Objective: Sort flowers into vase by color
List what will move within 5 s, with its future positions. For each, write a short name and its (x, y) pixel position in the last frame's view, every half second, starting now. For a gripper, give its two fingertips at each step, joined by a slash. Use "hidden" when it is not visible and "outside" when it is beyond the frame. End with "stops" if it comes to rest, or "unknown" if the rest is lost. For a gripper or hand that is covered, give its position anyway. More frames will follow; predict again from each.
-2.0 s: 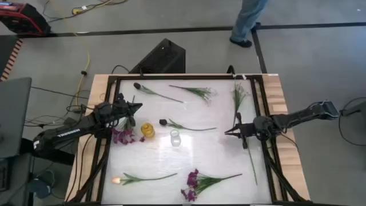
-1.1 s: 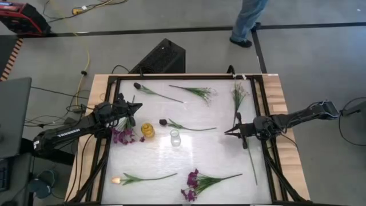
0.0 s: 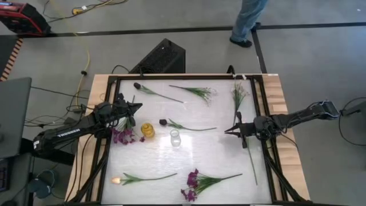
purple flower bunch: (126, 126) (126, 126) (126, 126) (126, 126) (126, 126) (126, 126) (126, 126) (123, 126) (117, 124) (112, 103) (106, 82)
robot's left gripper: (142, 105)/(142, 105) (141, 102)/(141, 102) (142, 102)/(142, 102) (141, 102)/(142, 102) (125, 87)/(128, 89) (126, 98)/(129, 100) (126, 107)/(132, 111) (128, 112)/(133, 116) (129, 108)/(129, 108) (138, 84)/(138, 84) (129, 81)/(129, 81)
robot's right gripper: (225, 133)/(224, 132) (224, 129)/(224, 128) (223, 128)/(223, 126) (224, 123)/(224, 122) (216, 128)/(216, 126) (214, 138)/(214, 137) (215, 139)/(214, 138) (214, 139)/(214, 138) (214, 139)/(214, 138) (213, 135)/(213, 134) (212, 129)/(212, 128)

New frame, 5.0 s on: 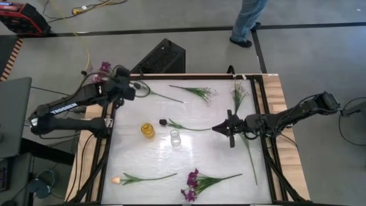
purple flower bunch: (106, 82) (111, 85) (115, 88) (119, 90) (122, 91) (125, 93) (129, 94) (132, 94) stops
robot's left gripper: (129, 81)/(129, 81) (127, 87)/(127, 87) (131, 100)/(131, 100) (133, 104)/(133, 104) (136, 105)/(136, 105) (138, 106)/(138, 106) (140, 108)/(137, 108) (141, 115)/(138, 113) (140, 112)/(139, 114) (110, 74)/(114, 80) (85, 59)/(88, 61)

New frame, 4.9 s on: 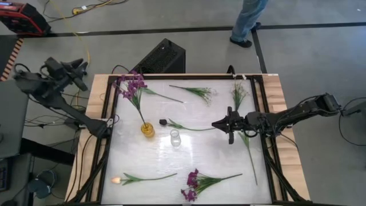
purple flower bunch: (133, 94) (133, 94) (133, 94) (133, 94) (133, 94) (133, 94) (133, 94) (128, 101) (127, 103) (132, 100) (136, 98)
robot's left gripper: (84, 59)/(88, 62) (100, 70)/(100, 70) (112, 74)/(112, 74) (126, 55)/(126, 55) (122, 36)/(122, 36) (115, 40)/(115, 40) (127, 57)/(127, 57) (133, 64)/(133, 64) (132, 55)/(132, 55) (136, 94)/(136, 94) (135, 134)/(135, 134)

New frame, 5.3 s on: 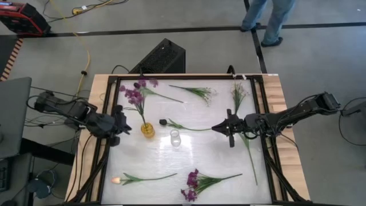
purple flower bunch: (138, 98) (129, 103) (131, 101) (132, 101) (133, 100) (135, 100) (137, 100) (139, 100) (138, 100) (138, 100) (146, 102)
robot's left gripper: (131, 129)/(131, 129) (130, 120)/(130, 120) (130, 121)/(130, 121) (125, 123)/(125, 123) (126, 115)/(126, 115) (132, 106)/(132, 106) (138, 109)/(138, 109) (139, 118)/(139, 118) (135, 109)/(135, 109) (140, 107)/(140, 107) (146, 106)/(146, 106)

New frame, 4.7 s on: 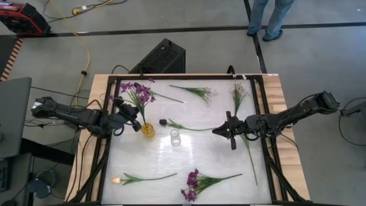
purple flower bunch: (138, 100) (151, 102) (157, 106) (156, 107) (156, 108) (158, 110) (159, 112) (160, 114) (158, 114) (145, 113) (146, 113)
robot's left gripper: (143, 107)/(143, 107) (147, 108)/(147, 108) (142, 109)/(142, 109) (147, 108)/(147, 108) (154, 106)/(154, 106) (159, 115)/(159, 115) (151, 103)/(151, 103) (142, 94)/(142, 94) (143, 95)/(143, 95) (141, 91)/(141, 91) (130, 83)/(130, 83)
robot's right gripper: (212, 132)/(212, 131) (213, 136)/(213, 135) (212, 138)/(212, 137) (202, 141)/(202, 139) (198, 147)/(197, 146) (198, 147)/(197, 146) (198, 147)/(197, 146) (175, 135)/(175, 135) (163, 123)/(163, 123) (150, 123)/(150, 123) (189, 135)/(189, 135)

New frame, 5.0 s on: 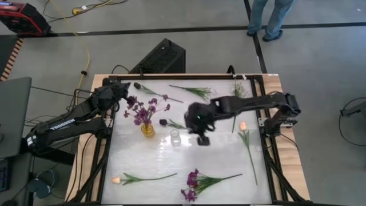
purple flower bunch: (203, 183) (203, 183) (203, 183) (203, 183) (203, 183) (200, 182) (186, 179) (173, 171) (164, 147) (161, 139) (160, 136)
robot's left gripper: (130, 83)/(130, 83) (119, 68)/(119, 68) (127, 69)/(129, 73) (137, 81)/(138, 91) (144, 90)/(144, 102) (144, 115)/(140, 126) (145, 133)/(141, 143) (150, 139)/(146, 150) (157, 136)/(155, 147) (167, 130)/(167, 141) (169, 135)/(168, 138)
robot's right gripper: (189, 135)/(189, 135) (218, 170)/(217, 169) (225, 181)/(225, 176) (225, 183)/(225, 177) (224, 181)/(224, 174) (222, 182)/(222, 177) (212, 175)/(212, 175) (184, 169)/(184, 169) (168, 146)/(168, 146) (167, 139)/(167, 139) (167, 139)/(167, 138)

